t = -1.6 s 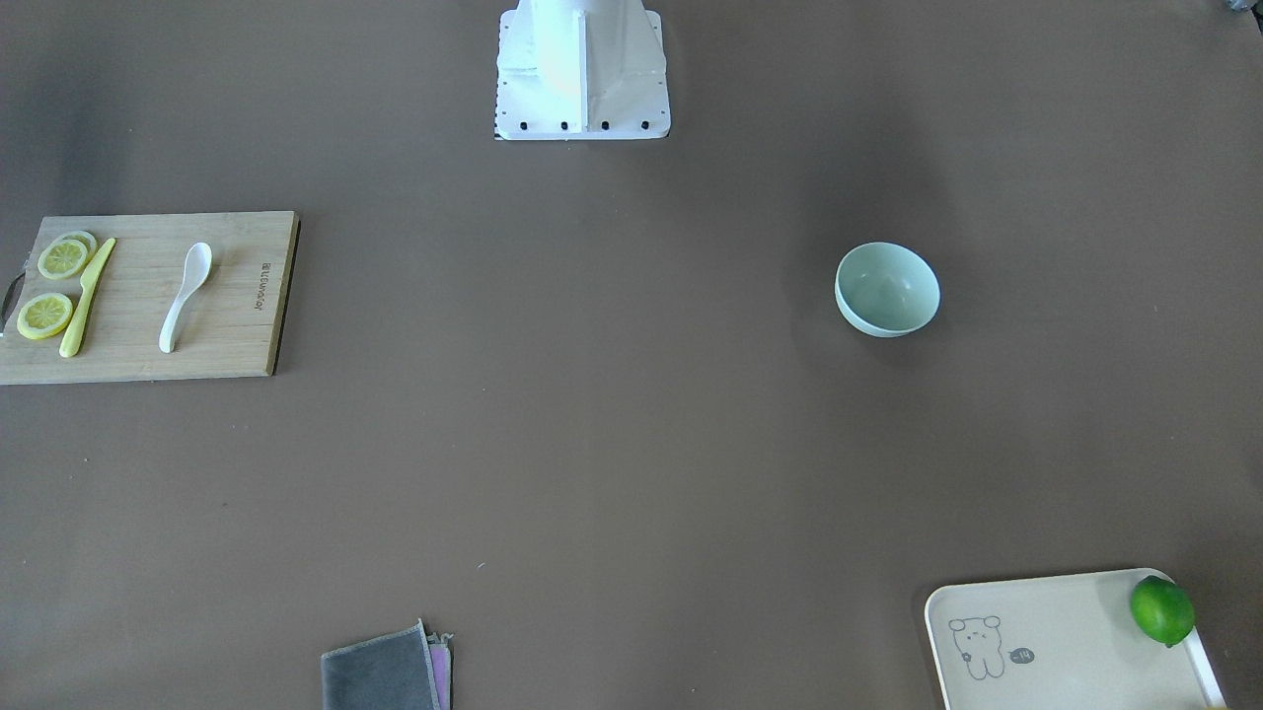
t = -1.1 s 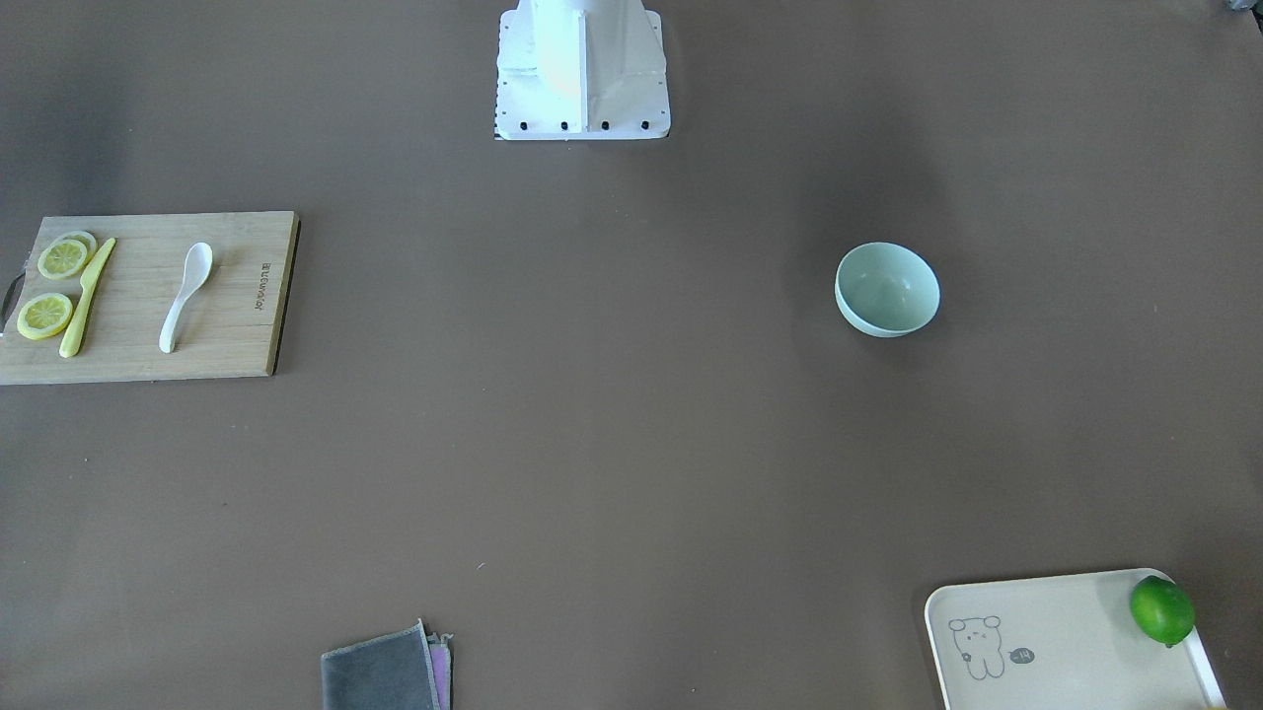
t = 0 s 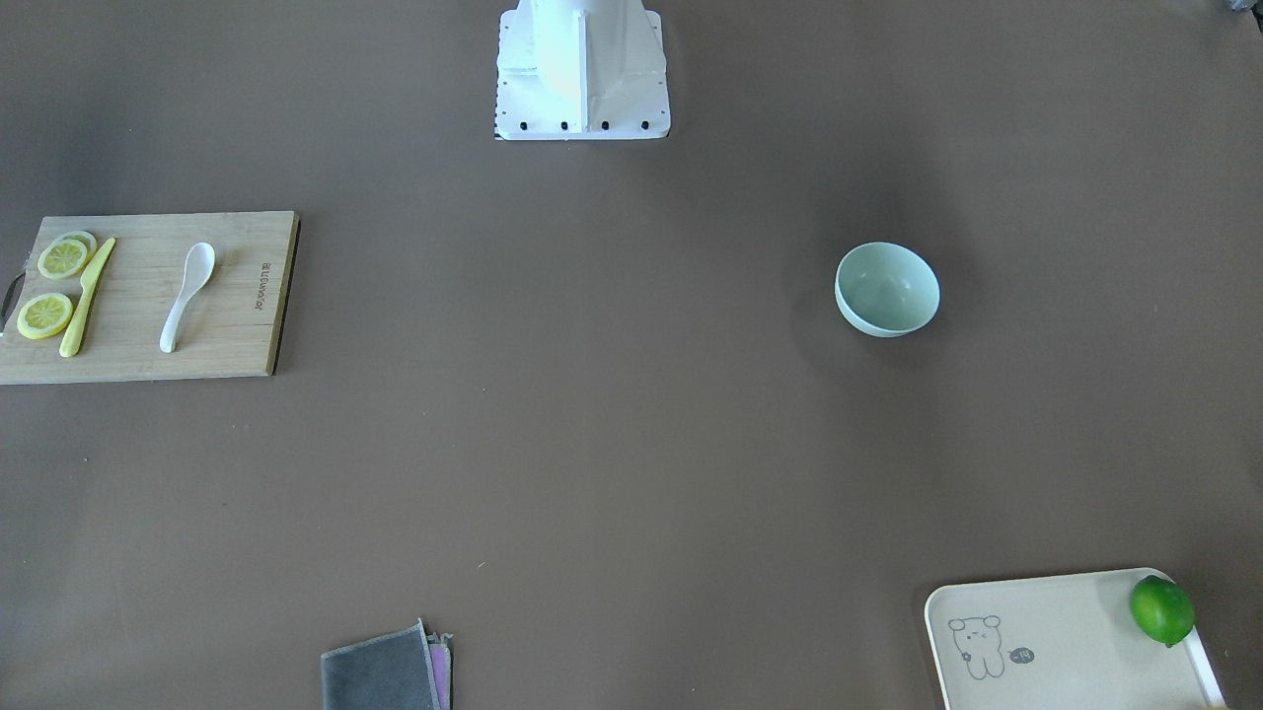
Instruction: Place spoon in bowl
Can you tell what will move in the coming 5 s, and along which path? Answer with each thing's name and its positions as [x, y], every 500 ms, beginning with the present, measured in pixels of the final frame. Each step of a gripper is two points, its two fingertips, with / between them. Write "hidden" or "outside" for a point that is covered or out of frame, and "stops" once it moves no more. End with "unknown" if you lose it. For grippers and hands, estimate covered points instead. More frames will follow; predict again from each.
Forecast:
light green bowl: [886, 290] [886, 290] [886, 290] [886, 290] [877, 287] [849, 285] [668, 298] [612, 307] [600, 313] [587, 320] [584, 321]
robot's left gripper: outside [1230, 291]/[1158, 268] [1050, 309]/[990, 293] [959, 311]/[905, 295] [912, 306]/[900, 302] [862, 314]/[860, 313] [703, 321]/[701, 321] [631, 329]/[629, 329] [676, 324]/[631, 318] [920, 327]/[851, 314] [1249, 315]/[1168, 292]
robot's right gripper: outside [0, 251]/outside [56, 261]/outside [60, 261]/outside [61, 262]/outside [61, 262]/outside [61, 262]/outside [61, 262]/outside [65, 261]/outside [80, 260]/outside [134, 276]/[56, 277]

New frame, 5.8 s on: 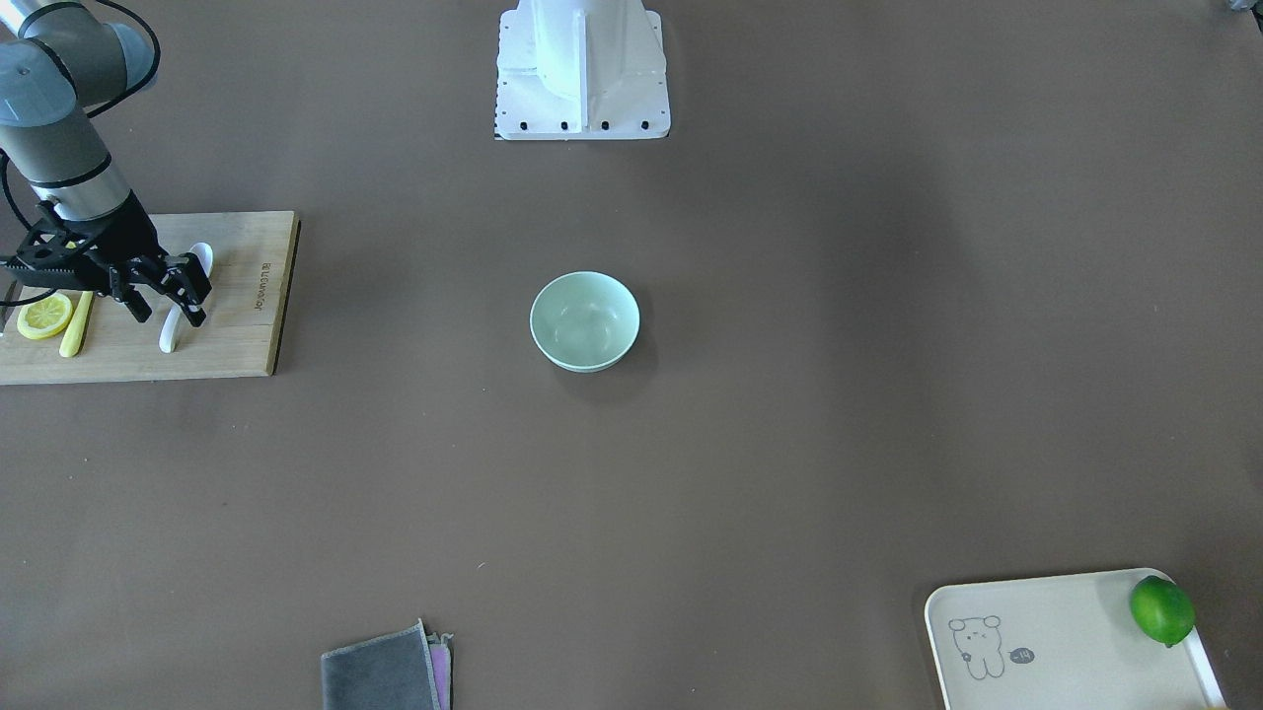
white spoon: [187, 292] [196, 291] [205, 290] [297, 288] [456, 284] [556, 292] [561, 319] [564, 341] stops
robot's left gripper: outside outside outside outside outside outside outside outside outside/[1261, 261] outside outside
robot's right gripper: [201, 324]/[147, 320] [202, 325]/[169, 321] [199, 321]/[188, 320] [276, 332]/[265, 331] [461, 316]/[451, 312] [565, 312]/[555, 308] [580, 316]/[563, 310] [604, 315]/[542, 296] [545, 343]/[473, 327] [307, 359]/[218, 360] [2, 308]/outside

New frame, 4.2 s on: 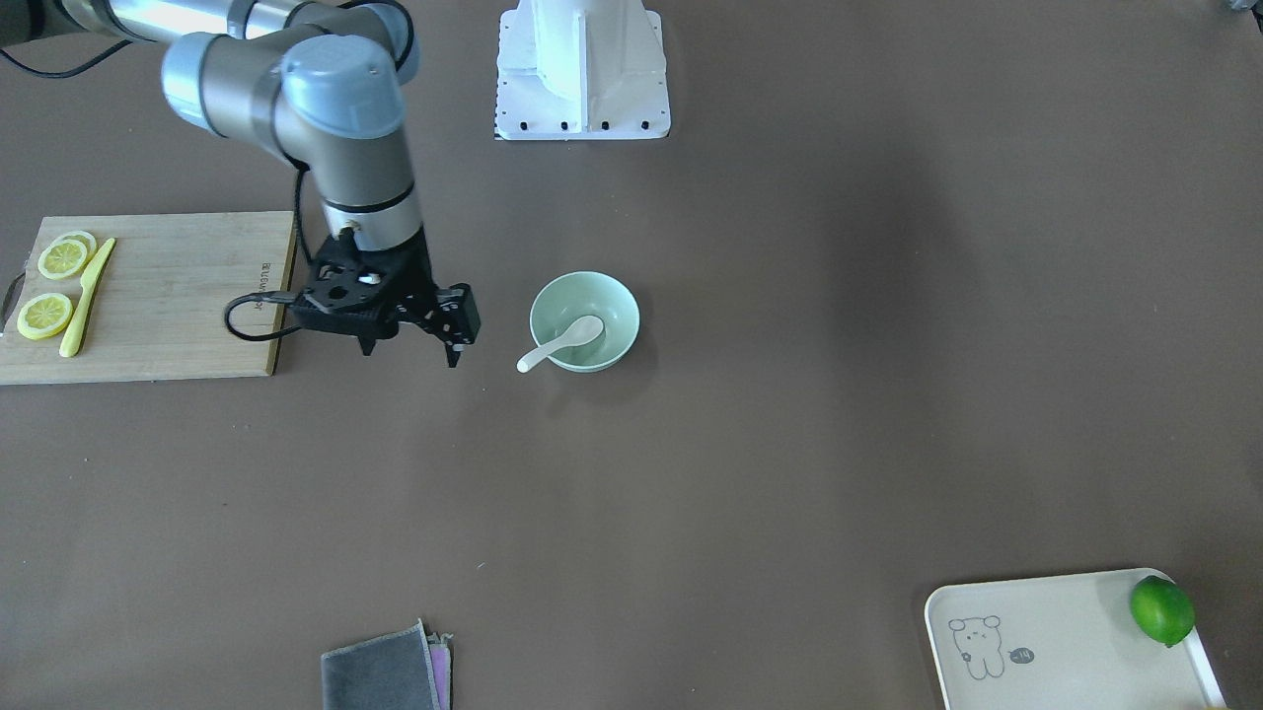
robot's right gripper: [459, 358]/[381, 348] [178, 344]/[82, 353] outside outside outside stops

